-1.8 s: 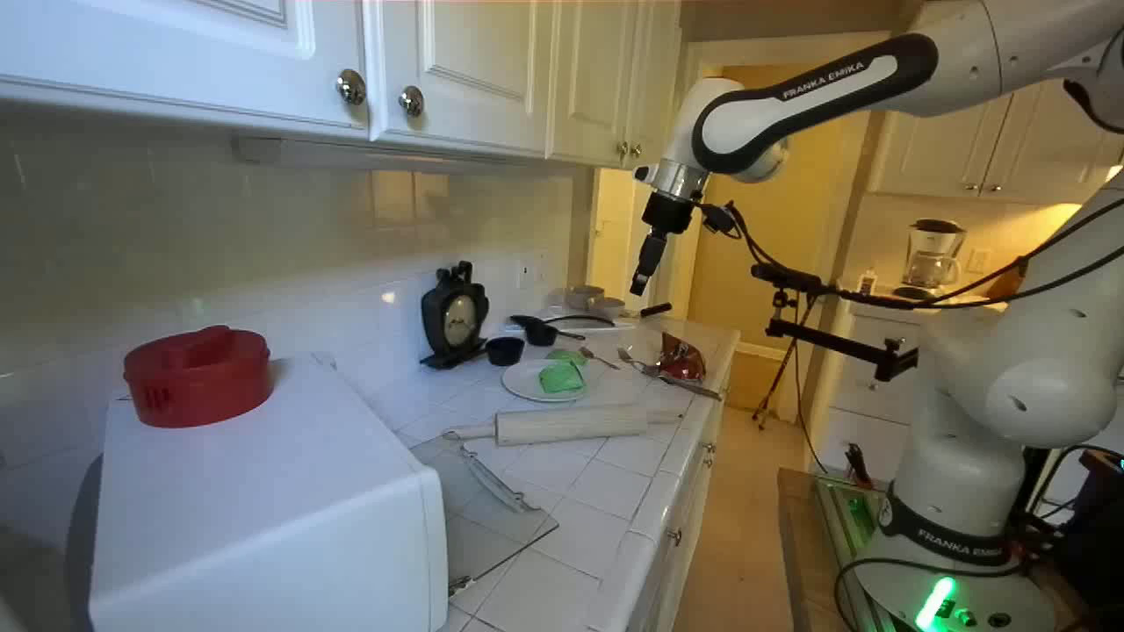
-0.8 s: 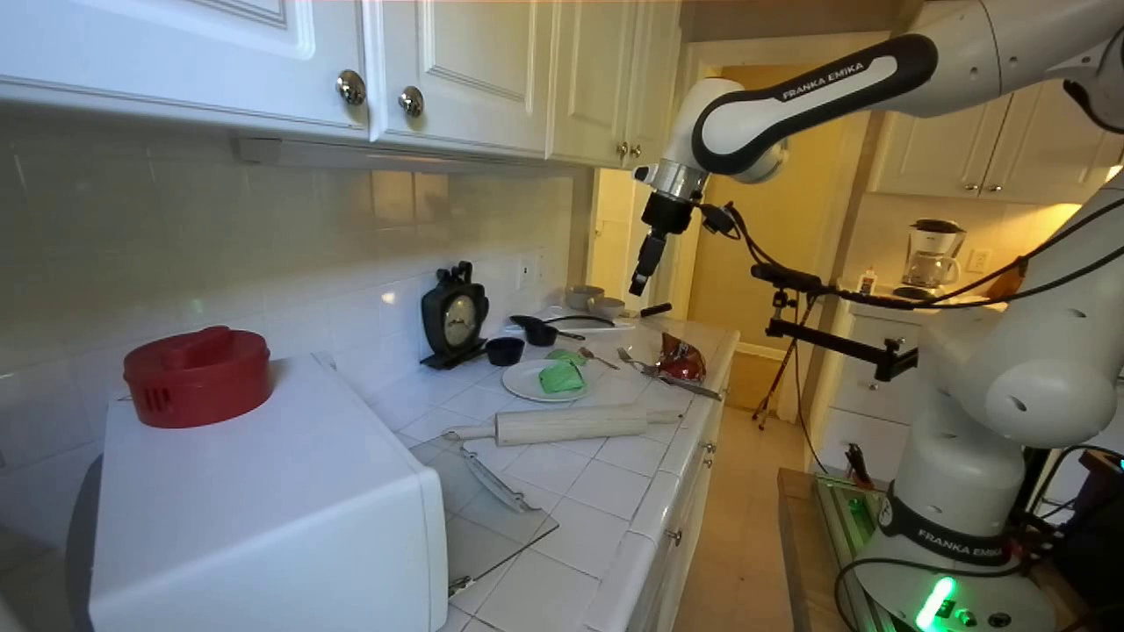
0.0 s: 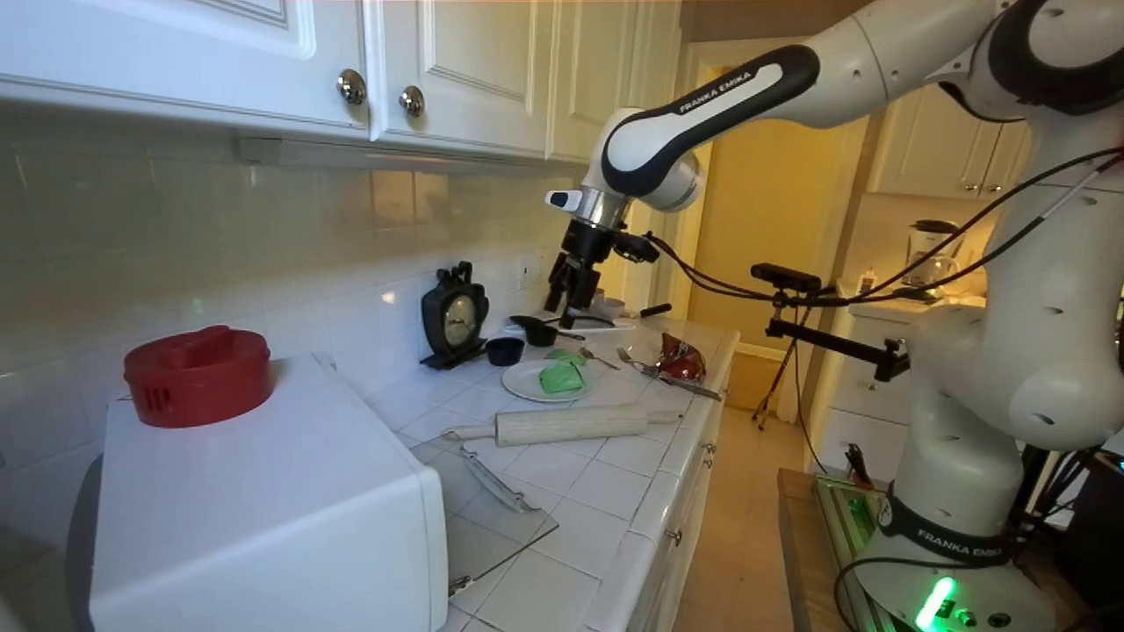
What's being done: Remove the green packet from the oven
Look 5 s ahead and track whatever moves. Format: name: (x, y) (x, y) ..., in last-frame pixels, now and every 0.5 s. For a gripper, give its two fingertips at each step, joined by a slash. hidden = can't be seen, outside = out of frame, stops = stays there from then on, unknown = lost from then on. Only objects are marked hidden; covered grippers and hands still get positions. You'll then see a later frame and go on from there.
gripper: (552, 310)/(565, 326) (514, 335)/(540, 353) (510, 331)/(538, 349) (493, 362)/(527, 382) (492, 414)/(524, 446) (479, 383)/(498, 424) (417, 409)/(441, 454) (384, 404)/(409, 449) (359, 419)/(392, 466) (356, 435)/(392, 481) (350, 438)/(387, 484)

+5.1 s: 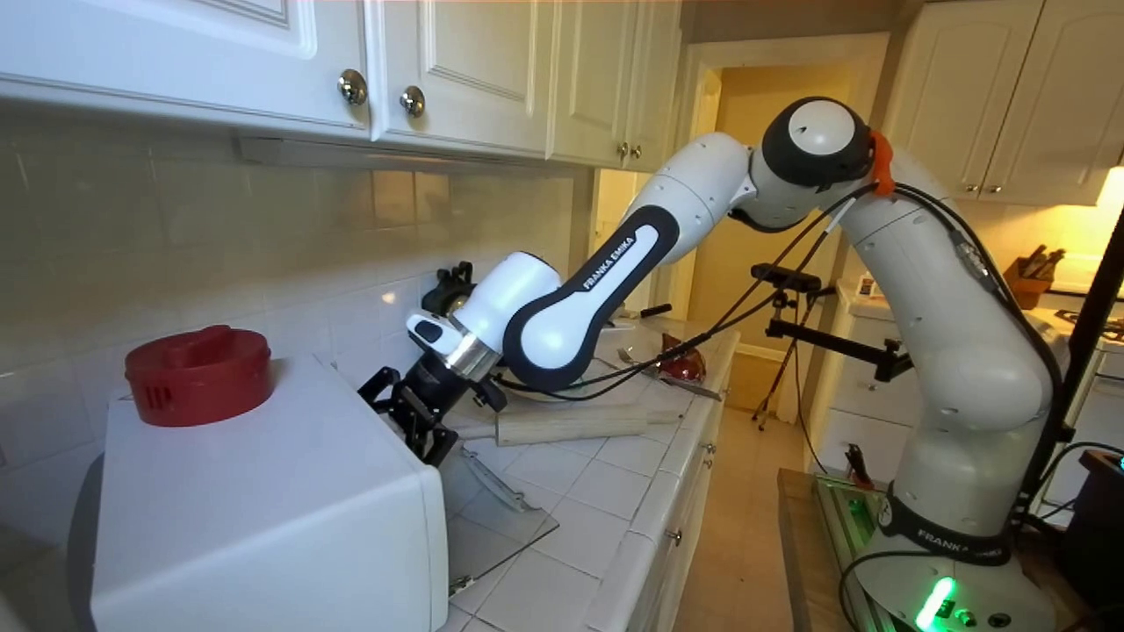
gripper: (350, 438)/(387, 484) (347, 418)/(378, 464) (328, 420)/(358, 470) (320, 441)/(351, 494) (316, 445)/(336, 485) (289, 466)/(296, 477) (292, 470)/(292, 470) (371, 427)/(372, 428) (424, 391)/(427, 403) (411, 373)/(430, 412) (382, 384)/(413, 435)

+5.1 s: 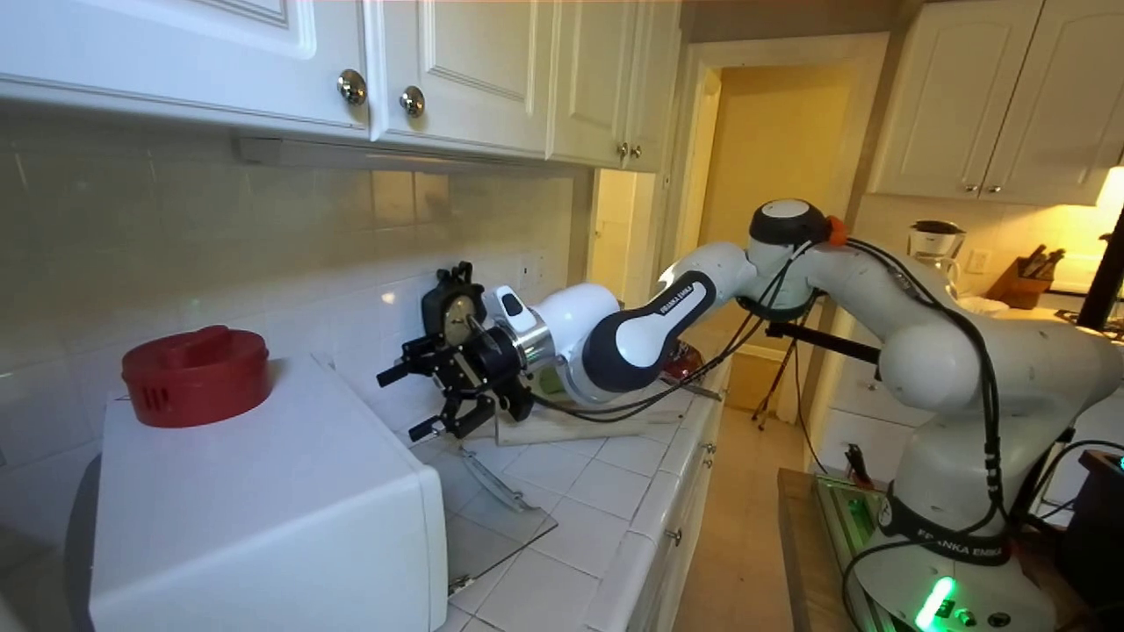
gripper: (380, 385)/(410, 436) (377, 385)/(406, 436) (384, 380)/(408, 430) (389, 384)/(417, 435) (389, 382)/(417, 434) (389, 382)/(417, 434) (389, 382)/(417, 434) (389, 382)/(417, 434) (389, 383)/(418, 434) (403, 382)/(433, 430) (434, 377)/(457, 414)

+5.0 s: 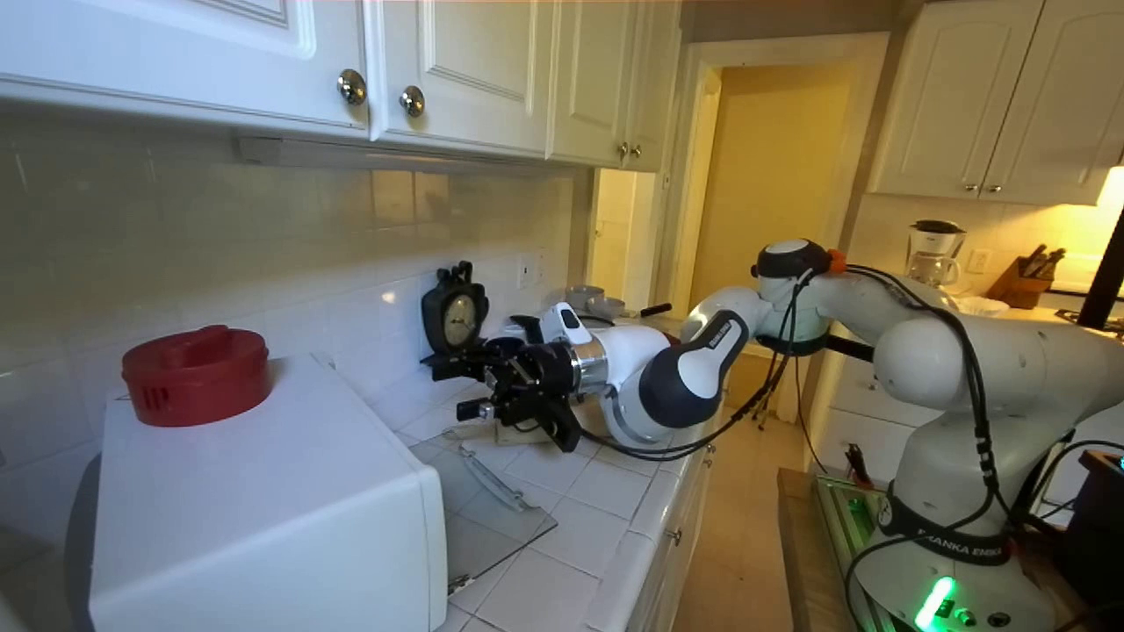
white toaster oven: (284, 507) (284, 507) (284, 507) (284, 507) (284, 507) (284, 507) (281, 507) (274, 509) (266, 510) stops
round red container: (197, 376) (197, 376) (197, 376) (197, 376) (197, 376) (197, 376) (195, 376) (190, 377) (178, 380) (167, 380) (166, 379)
gripper: (434, 377)/(457, 414) (423, 382)/(445, 411) (384, 408)/(407, 437) (391, 412)/(407, 444) (363, 418)/(379, 456) (340, 434)/(357, 476) (324, 433)/(339, 472) (313, 457)/(330, 498) (303, 463)/(316, 506) (295, 453)/(301, 497) (289, 441)/(301, 488)

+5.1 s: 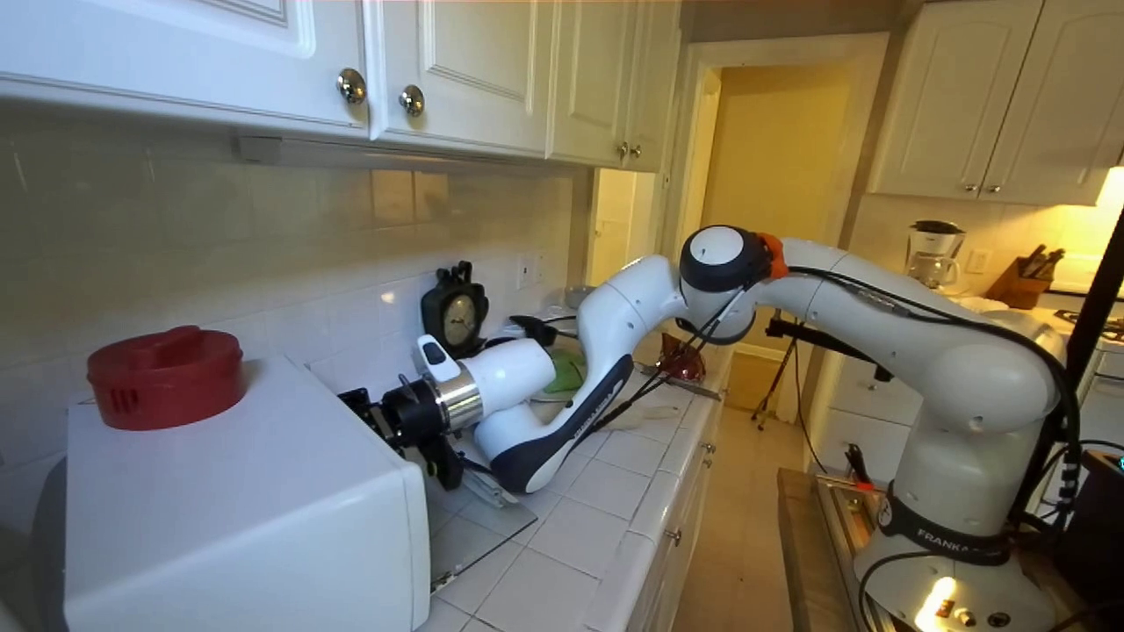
white toaster oven: (258, 507) (258, 507) (258, 507) (257, 507) (260, 507) (260, 507) (269, 507) (293, 506) stops
round red container: (167, 379) (167, 379) (166, 380) (162, 381) (165, 381) (165, 381) (177, 378) (214, 372) (230, 372) stops
gripper: (286, 444)/(303, 494) (277, 442)/(296, 495) (280, 438)/(285, 488) (243, 472)/(250, 532) (235, 481)/(234, 539) (238, 467)/(229, 492) (246, 448)/(243, 456) (289, 446)/(286, 454) (324, 438)/(323, 444) (377, 433)/(377, 439) (434, 401)/(434, 408)

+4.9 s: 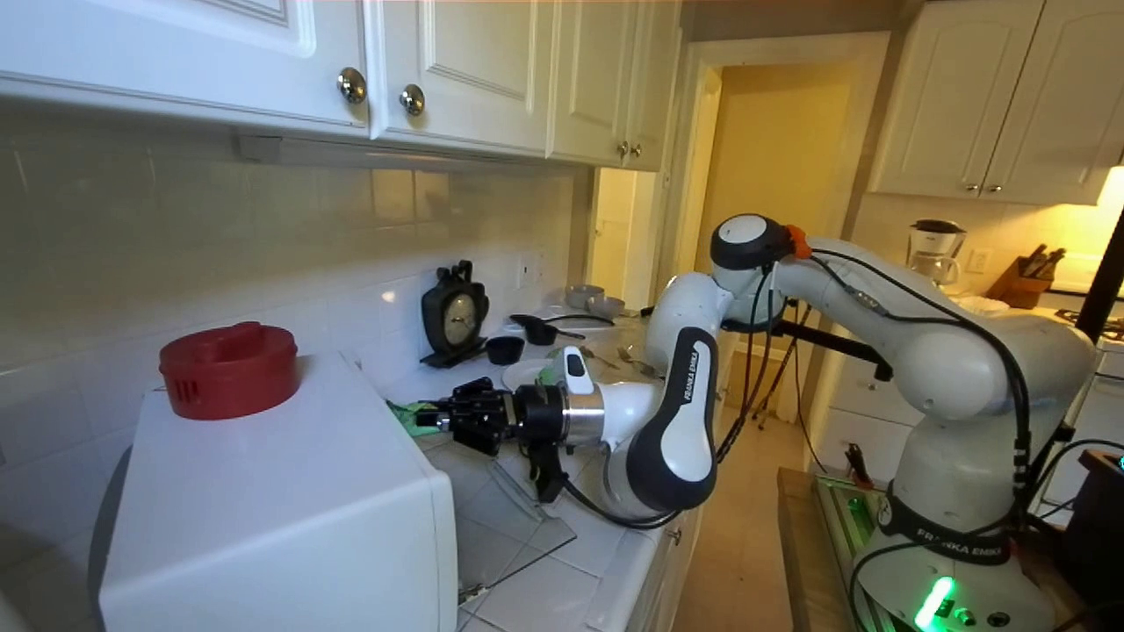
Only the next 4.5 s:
green packet: (416, 418) (470, 396) (515, 374) (505, 355) (502, 357) (500, 359) (508, 377) (527, 392) (546, 390) (559, 388)
gripper: (418, 412)/(417, 419) (477, 370)/(475, 375) (516, 368)/(515, 373) (506, 345)/(506, 351) (503, 350)/(503, 356) (499, 349)/(499, 356) (510, 374)/(510, 380) (524, 396)/(525, 400) (542, 389)/(541, 393) (562, 375)/(560, 378)

